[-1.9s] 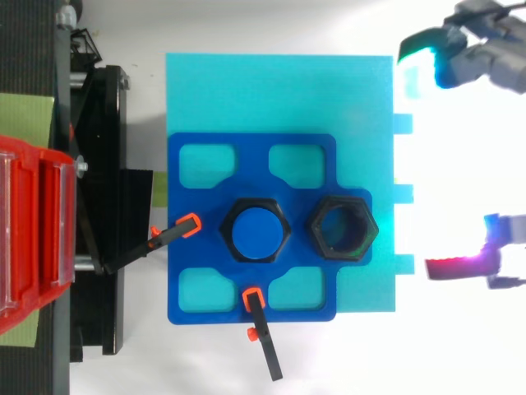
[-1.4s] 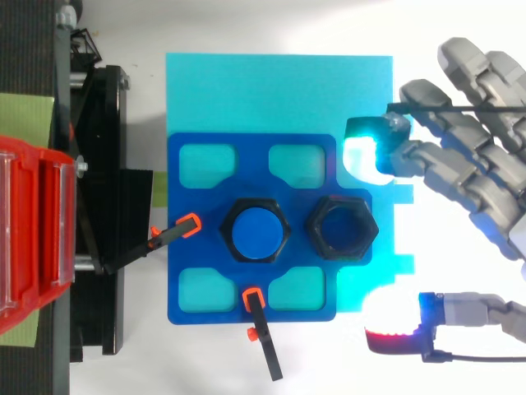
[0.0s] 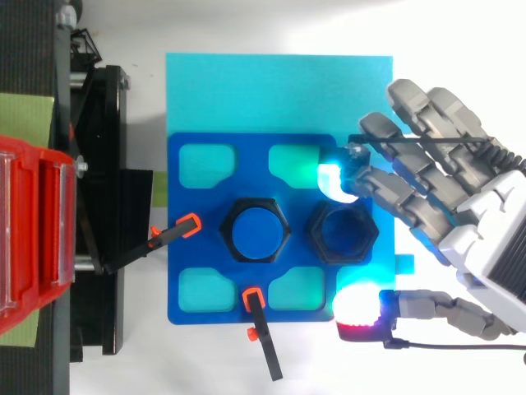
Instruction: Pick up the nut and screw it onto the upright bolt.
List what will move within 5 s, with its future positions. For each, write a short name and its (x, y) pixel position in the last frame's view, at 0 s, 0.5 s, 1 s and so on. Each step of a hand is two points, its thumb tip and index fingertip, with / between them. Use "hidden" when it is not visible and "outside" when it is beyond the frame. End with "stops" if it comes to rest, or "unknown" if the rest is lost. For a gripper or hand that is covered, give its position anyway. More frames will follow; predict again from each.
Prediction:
black hex nut: (343, 231) (342, 235) (347, 228) (366, 224) (306, 245) (247, 266) (244, 259) (258, 244) (258, 234) stops
five-fingered robot hand: (353, 301)/(334, 186) (348, 286)/(334, 190) (355, 276)/(338, 183) (381, 279)/(353, 172) (330, 304)/(286, 189) (279, 329)/(219, 206) (275, 317)/(215, 207) (286, 298)/(227, 196) (288, 285)/(232, 181) (289, 279)/(236, 174) (288, 281)/(233, 178)

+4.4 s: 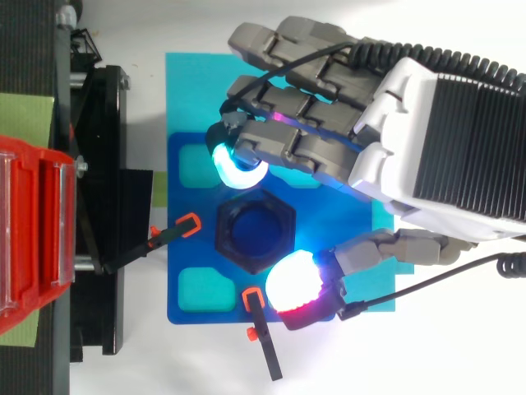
five-fingered robot hand: (289, 278)/(237, 173) (288, 280)/(234, 177) (287, 282)/(231, 181) (286, 285)/(229, 187) (287, 288)/(228, 191) (289, 286)/(229, 190) (291, 280)/(231, 185) (293, 274)/(225, 176) (288, 282)/(206, 166) (286, 342)/(173, 217) (292, 393)/(162, 275)

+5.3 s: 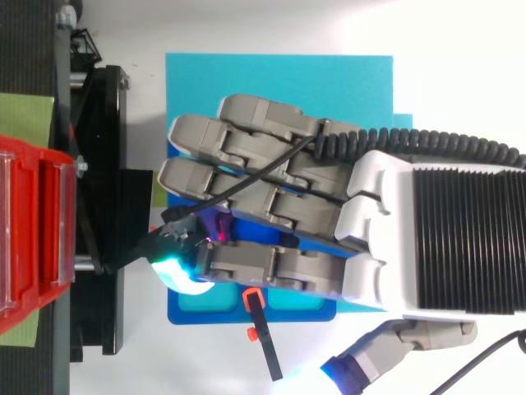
five-fingered robot hand: (298, 393)/(179, 279) (306, 379)/(196, 261) (307, 357)/(204, 245) (311, 332)/(211, 223) (316, 306)/(221, 202) (319, 284)/(238, 190) (320, 271)/(250, 183) (323, 258)/(260, 169) (328, 258)/(232, 146) (331, 289)/(218, 182) (334, 320)/(204, 218)

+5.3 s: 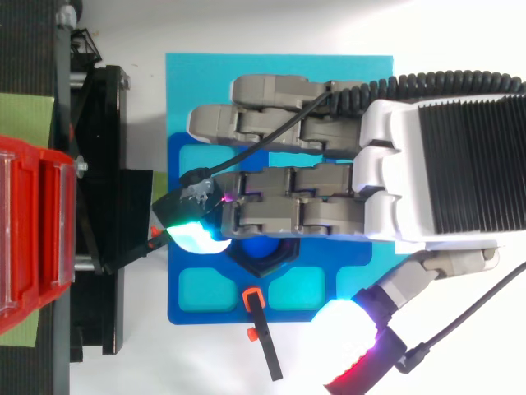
five-fingered robot hand: (336, 338)/(196, 239) (339, 328)/(208, 234) (340, 292)/(233, 197) (347, 258)/(279, 174) (351, 247)/(253, 153) (354, 261)/(219, 179) (352, 295)/(213, 219) (348, 333)/(210, 259) (323, 310)/(200, 247) (323, 298)/(202, 238) (330, 260)/(234, 200)

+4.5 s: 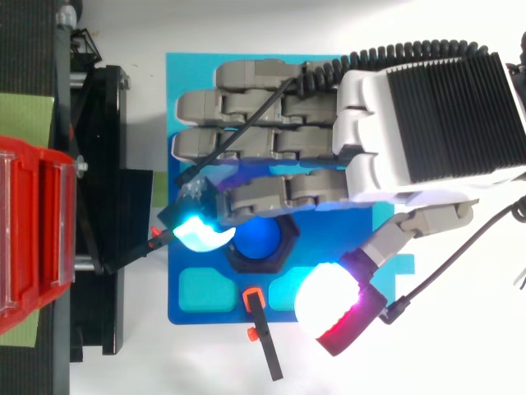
five-fingered robot hand: (323, 298)/(202, 238) (330, 260)/(234, 200) (338, 221)/(266, 161) (331, 248)/(216, 184) (316, 282)/(200, 220) (310, 272)/(210, 211) (311, 230)/(240, 169) (316, 212)/(236, 149) (314, 242)/(204, 177) (310, 263)/(210, 200) (310, 250)/(233, 188)

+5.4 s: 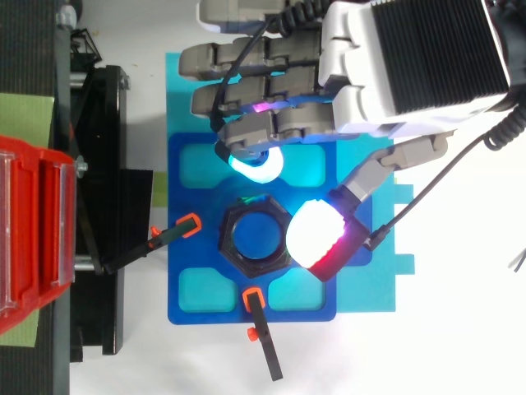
five-fingered robot hand: (311, 230)/(256, 169) (314, 230)/(200, 167) (306, 289)/(189, 226) (303, 290)/(203, 230) (308, 252)/(226, 191) (316, 229)/(241, 168) (313, 247)/(202, 189) (295, 286)/(187, 232) (300, 262)/(209, 206) (305, 238)/(230, 180) (314, 207)/(222, 149)

